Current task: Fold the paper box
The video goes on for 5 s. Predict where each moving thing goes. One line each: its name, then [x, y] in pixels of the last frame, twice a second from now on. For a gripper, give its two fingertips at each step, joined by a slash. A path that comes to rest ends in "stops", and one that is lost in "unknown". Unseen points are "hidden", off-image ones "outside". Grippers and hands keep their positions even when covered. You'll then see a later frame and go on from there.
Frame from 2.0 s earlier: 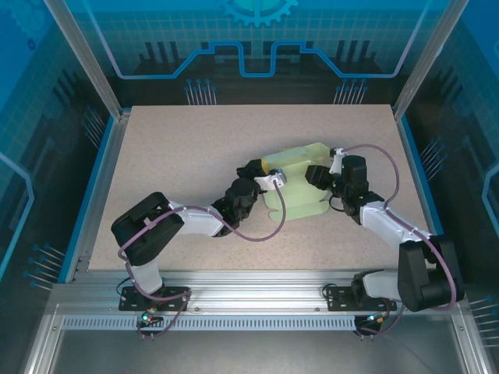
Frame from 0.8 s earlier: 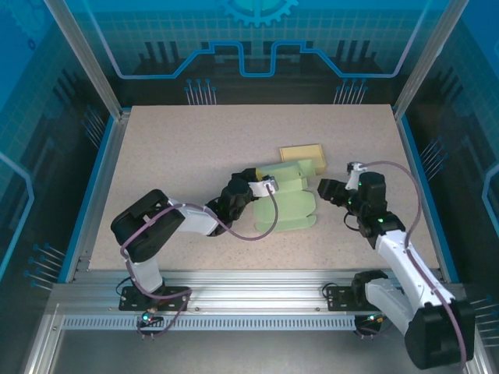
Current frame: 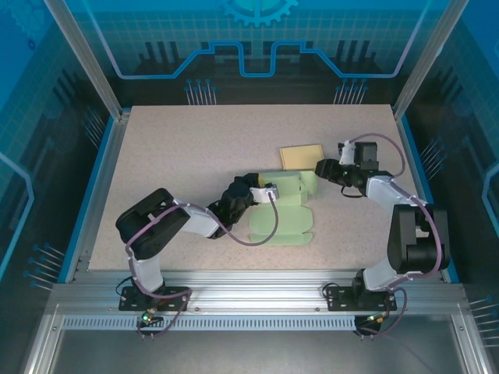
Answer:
light green paper box: [282, 206] [276, 203] [275, 199] [278, 196] [276, 199] [273, 199] [274, 199] [276, 197] [277, 196] [277, 196] [281, 199]
robot's left gripper: [258, 175]/[259, 176] [257, 173]/[258, 174] [259, 167]/[259, 168] [259, 169]/[260, 170] [259, 169]/[259, 170] [259, 170]/[259, 171] [259, 169]/[259, 170] [259, 169]/[260, 170] [260, 169]/[260, 170] [261, 169]/[261, 170] [252, 153]/[264, 173]
robot's right gripper: [316, 168]/[325, 172] [310, 175]/[319, 178] [319, 170]/[328, 174] [316, 176]/[324, 181] [308, 179]/[317, 183] [300, 184]/[310, 186] [294, 188]/[305, 190] [295, 186]/[306, 187] [294, 183]/[305, 183] [295, 178]/[302, 178] [299, 180]/[301, 180]

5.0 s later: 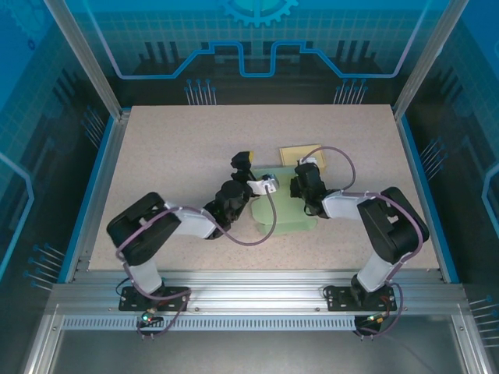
light green paper box: [281, 199] [290, 199] [298, 204] [303, 202] [304, 197] stops
robot's left gripper: [252, 153]/[264, 173] [215, 147]/[246, 161] [214, 167]/[238, 168] [238, 177]/[259, 179] [252, 172]/[272, 177] [260, 172]/[281, 177] [272, 168]/[293, 174] [244, 189]/[263, 191] [267, 203]/[273, 204] [269, 195]/[270, 196] [261, 187]/[267, 188]
robot's right gripper: [299, 180]/[301, 180] [310, 173]/[312, 173] [321, 180]/[323, 180] [331, 181]/[333, 181] [326, 174]/[328, 174] stops

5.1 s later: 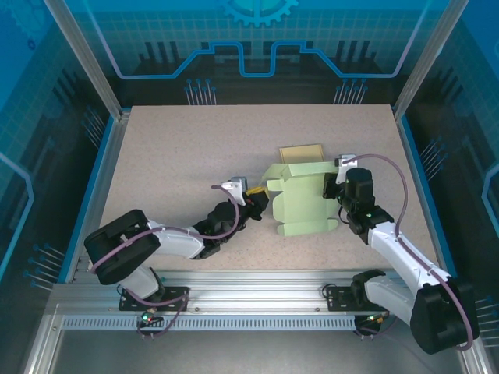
robot's left gripper: [260, 189]/[266, 189] [265, 191]/[268, 191] [274, 185]/[277, 185] [276, 183]/[283, 184] [274, 182]/[286, 184] [271, 184]/[284, 187] [266, 185]/[280, 188] [265, 183]/[279, 186] [270, 178]/[286, 181] [265, 184]/[282, 188] [248, 197]/[265, 206]

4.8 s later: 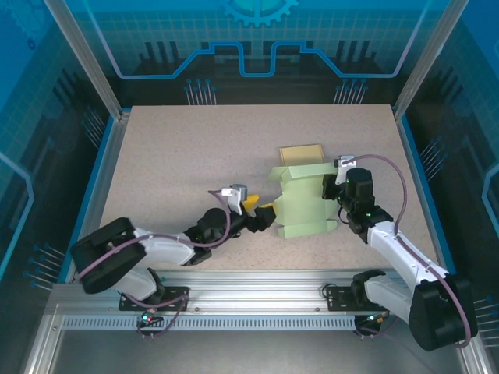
light green paper box: [303, 199] [302, 200] [302, 201] [301, 203] [298, 204] [296, 206] [291, 212] stops
robot's left gripper: [258, 197]/[275, 204] [221, 176]/[237, 180] [240, 169]/[255, 174] [255, 174]/[268, 180] [262, 182]/[273, 190] [265, 182]/[275, 190] [259, 187]/[268, 193] [254, 193]/[262, 196] [252, 192]/[260, 196] [250, 195]/[260, 203] [254, 190]/[264, 200]
robot's right gripper: [327, 174]/[329, 174] [326, 176]/[327, 176] [323, 175]/[325, 175] [321, 179]/[322, 179] [312, 181]/[313, 181] [310, 183]/[311, 183] [309, 188]/[311, 188] [308, 201]/[310, 201] [310, 190]/[312, 190] stops

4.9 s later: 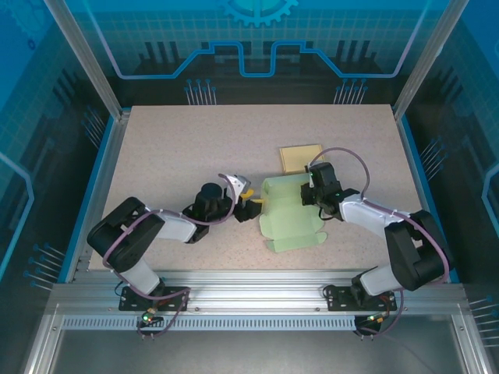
light green paper box: [292, 212] [291, 215] [290, 214] [284, 213] [272, 210] [264, 207] [263, 209] [264, 212] [264, 215] [272, 216] [283, 216]
robot's left gripper: [253, 192]/[263, 202] [260, 193]/[270, 204] [262, 196]/[272, 205] [260, 191]/[264, 193] [251, 186]/[253, 186] [241, 184]/[243, 184] [233, 193]/[241, 193] [235, 192]/[237, 192] [231, 192]/[255, 193] [216, 185]/[241, 188] [205, 190]/[229, 190]
robot's right gripper: [307, 189]/[309, 189] [306, 192]/[308, 191] [306, 192]/[308, 192] [303, 193]/[305, 193] [295, 195]/[297, 195] [286, 192]/[287, 192] [282, 197]/[283, 197] [280, 198]/[282, 198] [285, 199]/[287, 199] [288, 198]/[289, 198] [294, 205]/[295, 205]

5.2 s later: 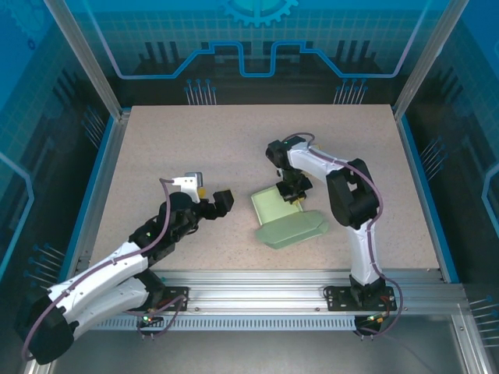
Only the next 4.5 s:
light green paper box: [286, 215] [285, 212] [283, 210] [280, 209] [280, 209] [280, 209] [277, 203] [274, 194] stops
robot's left gripper: [205, 190]/[229, 190] [205, 190]/[229, 190] [204, 190]/[229, 190] [205, 191]/[230, 190] [211, 189]/[234, 190] [219, 196]/[236, 198] [229, 208]/[240, 208] [251, 229]/[262, 230] [220, 183]/[239, 184] [232, 185]/[249, 185]
robot's right gripper: [296, 202]/[298, 202] [297, 203]/[298, 202] [290, 202]/[304, 189] [281, 184]/[299, 171] [310, 169]/[345, 163] [324, 226]/[339, 230] [294, 206]/[299, 208] [283, 173]/[289, 174] [315, 181]/[339, 187] [335, 202]/[360, 210]

